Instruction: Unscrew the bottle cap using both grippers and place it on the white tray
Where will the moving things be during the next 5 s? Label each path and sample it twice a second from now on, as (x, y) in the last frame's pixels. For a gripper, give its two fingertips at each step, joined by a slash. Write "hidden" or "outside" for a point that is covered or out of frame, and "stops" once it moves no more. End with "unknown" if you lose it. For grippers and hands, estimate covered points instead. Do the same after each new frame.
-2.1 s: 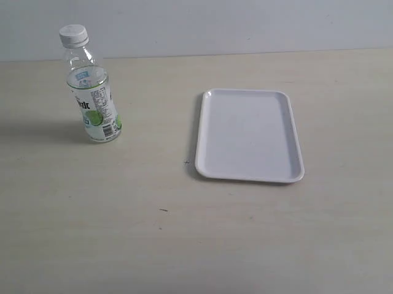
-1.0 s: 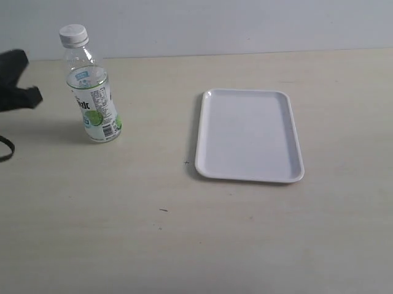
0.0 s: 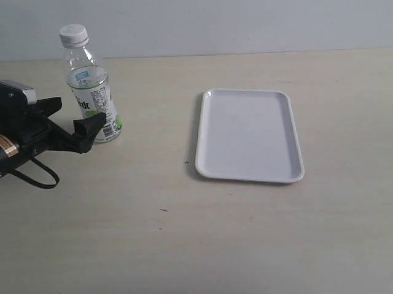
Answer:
clear plastic bottle with lime label: (91, 94) (91, 93) (98, 94) (117, 96) (125, 101) (134, 105) (141, 109) (143, 112) stops
white bottle cap: (73, 34) (72, 33) (81, 32) (106, 29) (122, 37) (138, 45) (151, 52) (154, 58) (156, 62) stops
robot's left gripper: (62, 103)/(105, 118) (87, 96)/(123, 107) (102, 98)/(122, 106) (126, 96)/(142, 114) (145, 109)/(159, 132) (146, 109)/(159, 133) (146, 109)/(159, 133) (146, 113)/(159, 138) stops
robot's right gripper: outside outside outside outside outside outside outside outside outside/(307, 8) (164, 32)/(202, 26) (138, 63)/(175, 52)

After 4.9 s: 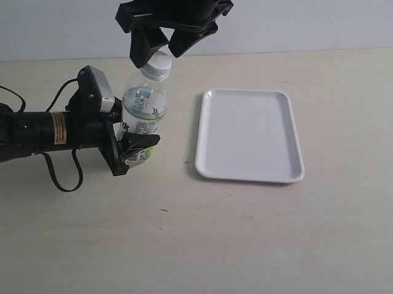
white bottle cap: (156, 63) (156, 63) (156, 63) (156, 63) (155, 63) (150, 63) (144, 63) (141, 59) (139, 54) (137, 50) (139, 53)
robot's right gripper: (137, 60)/(173, 50) (139, 70)/(174, 59) (138, 66)/(172, 56) (144, 69)/(170, 62) (145, 70)/(167, 59) (145, 73)/(159, 55) (144, 78)/(145, 53) (152, 78)/(140, 51) (159, 74)/(134, 51) (154, 90)/(127, 45) (113, 43)/(143, 15)

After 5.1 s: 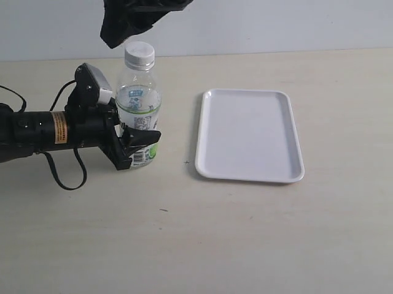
clear plastic bottle with lime label: (139, 112) (140, 113) (141, 115) (140, 115) (140, 115) (139, 115) (139, 114) (135, 105) (126, 89) (120, 85) (113, 82)
white bottle cap: (139, 54) (141, 58) (143, 60) (143, 61) (142, 60) (139, 59) (134, 54) (150, 35) (195, 22) (211, 65) (228, 107)
robot's left gripper: (146, 115)/(160, 136) (146, 115)/(160, 138) (147, 116)/(160, 139) (147, 116)/(160, 139) (146, 117)/(159, 140) (146, 117)/(159, 140) (146, 117)/(159, 140) (142, 111)/(158, 132) (130, 91)/(150, 107) (117, 84)/(140, 95) (117, 90)/(140, 100)
robot's right gripper: (110, 40)/(145, 18) (131, 53)/(164, 37) (128, 60)/(161, 45) (129, 70)/(155, 54) (133, 69)/(149, 53) (139, 75)/(136, 48) (148, 75)/(124, 51) (130, 28)/outside (208, 27)/(214, 1) (208, 68)/(226, 57) (215, 116)/(232, 107)

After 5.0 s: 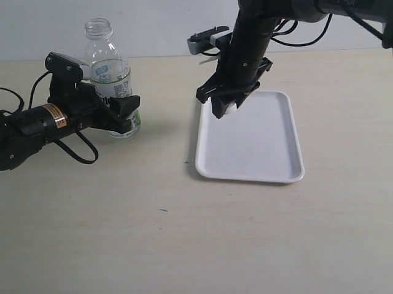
clear plastic bottle with lime label: (113, 82) (113, 83) (113, 83) (113, 83) (113, 83) (113, 83) (112, 84) (111, 89) stops
white bottle cap: (228, 107) (225, 117) (227, 121) (230, 126) (229, 128) (228, 134) stops
robot's left gripper: (117, 90)/(140, 100) (117, 90)/(140, 101) (117, 90)/(140, 101) (117, 90)/(140, 101) (117, 91)/(140, 102) (117, 91)/(140, 102) (115, 92)/(138, 101) (114, 96)/(137, 106) (108, 89)/(145, 104) (96, 99)/(135, 121) (82, 103)/(104, 116)
robot's right gripper: (215, 116)/(232, 107) (213, 126)/(230, 117) (215, 131)/(232, 122) (218, 136)/(234, 127) (218, 136)/(235, 127) (213, 140)/(240, 125) (218, 77)/(245, 61) (224, 70)/(252, 53) (218, 70)/(247, 55) (219, 60)/(247, 46) (259, 49)/(265, 46)

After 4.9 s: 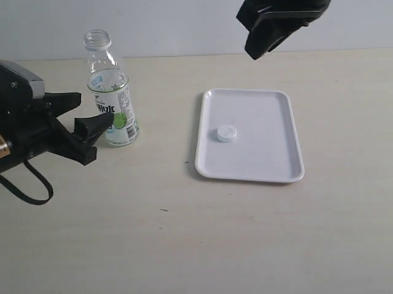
robot's left gripper: (81, 100)/(114, 119) (81, 120)/(81, 120) (89, 118)/(90, 118) (90, 119)/(90, 120) (76, 112)/(77, 112) outside outside outside outside outside outside
robot's right gripper: (248, 54)/(264, 45) (305, 30)/(305, 30) (382, 22)/(382, 22) stops

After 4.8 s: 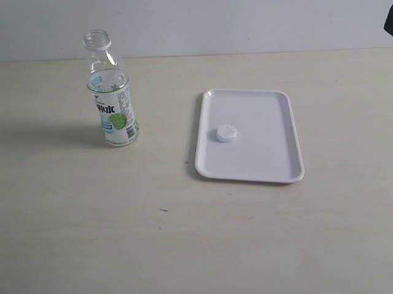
robot's right gripper: (383, 24)/(384, 24) outside outside outside outside outside outside stops

